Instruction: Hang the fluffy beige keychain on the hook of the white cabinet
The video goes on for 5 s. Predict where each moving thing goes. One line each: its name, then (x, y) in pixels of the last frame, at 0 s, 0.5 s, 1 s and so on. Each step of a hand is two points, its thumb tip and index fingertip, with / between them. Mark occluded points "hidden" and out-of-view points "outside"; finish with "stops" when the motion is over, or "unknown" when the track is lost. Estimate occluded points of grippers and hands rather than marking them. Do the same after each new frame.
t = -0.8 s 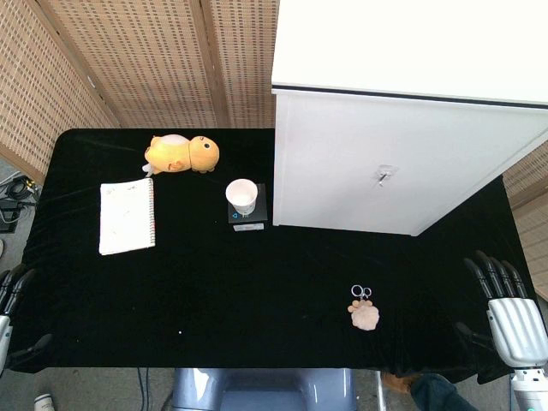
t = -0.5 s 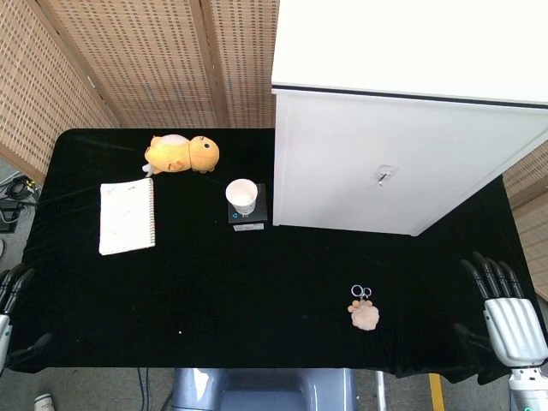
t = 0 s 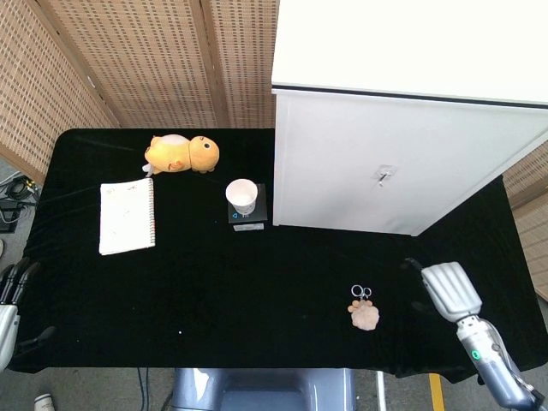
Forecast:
fluffy beige keychain: (364, 312) (364, 312) (364, 312) (364, 312) (364, 312) (364, 312) (363, 311) (353, 290) (350, 268) (366, 242) (375, 222)
left robot hand: (54, 329)/(39, 264) (57, 325)/(42, 261) (59, 322)/(45, 259) (60, 323)/(48, 259) (61, 323)/(49, 259) (60, 323)/(48, 260) (60, 323)/(48, 260) (61, 325)/(50, 262) stops
right robot hand: (414, 305)/(402, 265) (381, 297)/(372, 273) (359, 290)/(352, 279) (358, 289)/(352, 280) (358, 289)/(353, 282) (358, 289)/(354, 285) (357, 289)/(353, 285) (353, 274)/(349, 266) (357, 250)/(353, 239) (370, 218)/(365, 205) (377, 194)/(373, 182)

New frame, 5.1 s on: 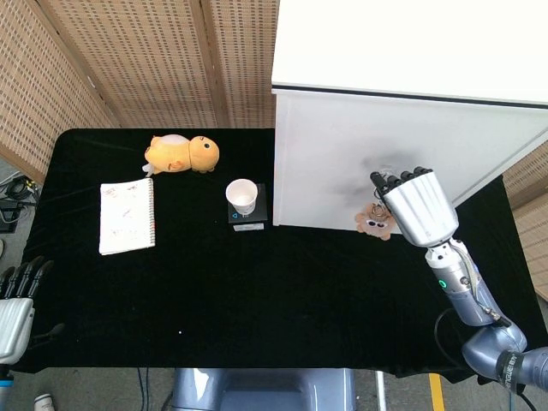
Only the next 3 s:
fluffy beige keychain: (376, 218) (372, 213) (373, 206) (375, 204) (371, 206) stops
right robot hand: (378, 190)/(374, 177) (374, 190)/(369, 177) (379, 185)/(374, 172) (383, 182)/(377, 170) (388, 183)/(382, 171) (414, 198)/(414, 184) (443, 270)/(443, 216)

